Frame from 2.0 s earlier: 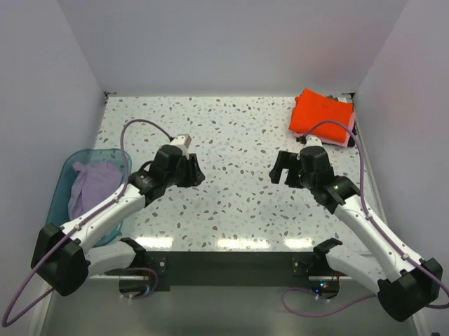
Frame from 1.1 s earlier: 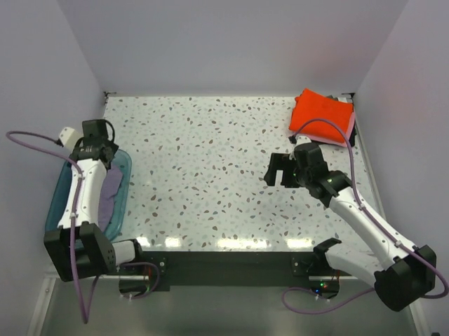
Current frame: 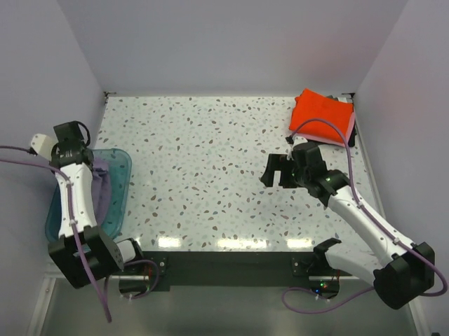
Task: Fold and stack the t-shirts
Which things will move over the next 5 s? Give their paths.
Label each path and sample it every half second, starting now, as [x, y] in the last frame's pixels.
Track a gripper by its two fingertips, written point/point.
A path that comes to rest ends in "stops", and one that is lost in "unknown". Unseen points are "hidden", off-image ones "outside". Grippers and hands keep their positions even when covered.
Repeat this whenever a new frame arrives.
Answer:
purple t-shirt: [88, 192] [116, 85] [207, 142] [228, 160] stops
robot's left gripper: [79, 166]/[79, 166] [99, 44]/[99, 44] [178, 97]/[182, 96] [182, 164]/[192, 161] [212, 161]/[220, 160] [223, 163]/[229, 162] [221, 164]/[227, 164] [222, 168]/[228, 168] [224, 166]/[231, 166] [224, 167]/[224, 167] [199, 156]/[199, 156]
robot's right gripper: [262, 179]/[284, 179] [258, 175]/[280, 175] [264, 170]/[286, 170] [260, 171]/[282, 173] [256, 157]/[276, 160] [259, 158]/[280, 161] stops

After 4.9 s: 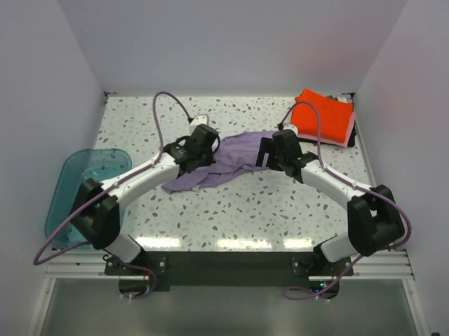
purple t-shirt: [227, 160] [221, 162] [214, 162] [208, 162] [202, 160] [201, 159] [201, 158] [203, 156] [209, 154] [209, 131] [199, 88]
robot's left gripper: [207, 157]/[207, 157] [149, 159]/[149, 159] [139, 155]/[139, 155] [136, 148]/[136, 148] [136, 133]/[136, 133] [139, 124]/[139, 124] [139, 120]/[139, 120] [134, 113]/[134, 113] [139, 123]/[139, 123] [149, 49]/[149, 49] [98, 8]/[98, 8]
robot's right gripper: [258, 160]/[278, 164] [261, 159]/[281, 164] [262, 160]/[279, 165] [269, 157]/[269, 157] [270, 149]/[280, 152] [265, 157]/[277, 161] [268, 156]/[268, 156] [288, 136]/[288, 136] [301, 131]/[301, 131] [277, 62]/[277, 62] [310, 39]/[310, 39]

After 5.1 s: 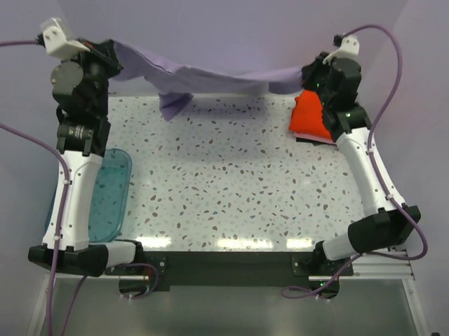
purple t-shirt: [196, 79] [220, 137] [224, 146] [224, 146] [224, 144] [224, 138] [224, 136] [224, 136] [224, 136] [225, 139] [228, 147]
robot's left gripper: [109, 39]/[109, 39] [146, 183]/[146, 183] [149, 183]/[149, 183] [148, 174]/[148, 174] [147, 166]/[147, 166] [143, 149]/[143, 149] [145, 141]/[145, 141] [144, 141]/[144, 141] [145, 140]/[145, 140] [143, 144]/[143, 144] [141, 180]/[141, 180]
robot's right gripper: [304, 68]/[304, 68] [294, 163]/[294, 163] [288, 171]/[304, 176] [296, 180]/[303, 183] [292, 172]/[297, 174] [297, 151]/[298, 151] [288, 154]/[301, 156] [296, 158]/[305, 161] [294, 157]/[300, 159] [299, 162]/[299, 162] [313, 182]/[313, 182]

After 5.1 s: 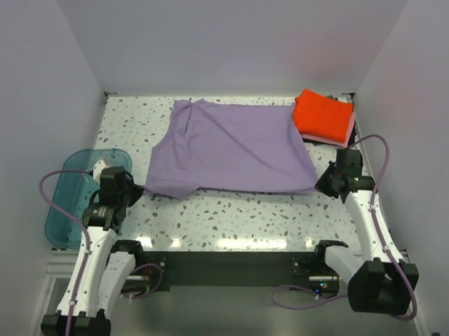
purple t-shirt: [229, 149] [226, 149] [219, 134] [205, 85] [189, 99] [210, 142] [220, 149] [220, 146] [220, 141] stops
robot's left gripper: [140, 188]/[140, 188] [138, 187]/[138, 187] [147, 122]/[147, 122] [101, 9]/[101, 9] [114, 78]/[114, 78] [131, 171]/[131, 171] [137, 191]/[137, 191] [145, 159]/[145, 159] [149, 133]/[149, 133] [152, 128]/[152, 128] [138, 144]/[153, 130]
robot's right gripper: [317, 187]/[317, 187] [316, 191]/[316, 191] [296, 121]/[296, 121] [301, 44]/[301, 44] [288, 106]/[288, 106] [297, 174]/[297, 174] [315, 182]/[315, 182] [310, 164]/[310, 164] [304, 142]/[304, 142] [300, 137]/[300, 138] [298, 139]/[310, 146]

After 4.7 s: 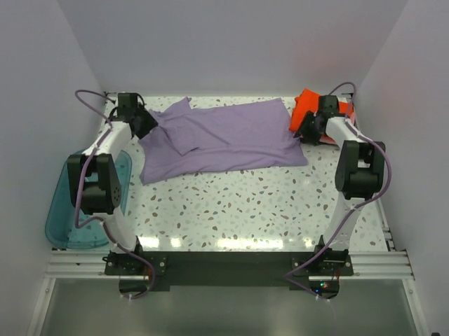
purple t-shirt: [220, 140] [220, 140] [220, 140] [220, 140] [220, 140] [223, 145] [222, 161] [221, 167] stops
robot's left gripper: [149, 131]/[156, 125] [144, 164]/[157, 152] [146, 181]/[155, 170] [147, 181]/[152, 176] [148, 178]/[148, 178] [140, 172]/[140, 172] [137, 198]/[137, 198] [132, 190]/[140, 180] [145, 179]/[145, 179] [130, 160]/[130, 160] [126, 158]/[126, 158]
robot's right gripper: [295, 137]/[303, 142] [303, 147]/[314, 153] [297, 159]/[307, 166] [296, 159]/[305, 165] [300, 164]/[300, 164] [310, 164]/[310, 164] [319, 184]/[319, 184] [307, 169]/[322, 178] [217, 169]/[227, 165] [172, 186]/[181, 179] [175, 188]/[180, 184]

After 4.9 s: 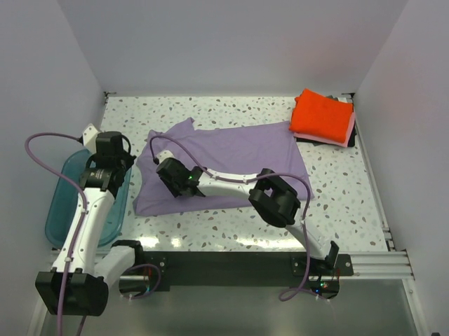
robot's left gripper: [126, 158]/[126, 158] [127, 158]/[127, 158] [126, 159]/[126, 159] [126, 160]/[126, 160] [125, 160]/[125, 160] [126, 159]/[126, 159] [130, 159]/[132, 158] [139, 146]/[148, 139] [166, 115]/[178, 113] [173, 124]/[185, 124] [176, 125]/[183, 125]
robot's right gripper: [174, 188]/[180, 184] [176, 188]/[180, 185] [176, 188]/[180, 185] [177, 188]/[179, 186] [179, 186]/[179, 186] [185, 176]/[185, 176] [194, 165]/[195, 165] [207, 156]/[218, 152] [248, 124]/[260, 124] [268, 127]/[280, 128] [277, 128]/[287, 130]

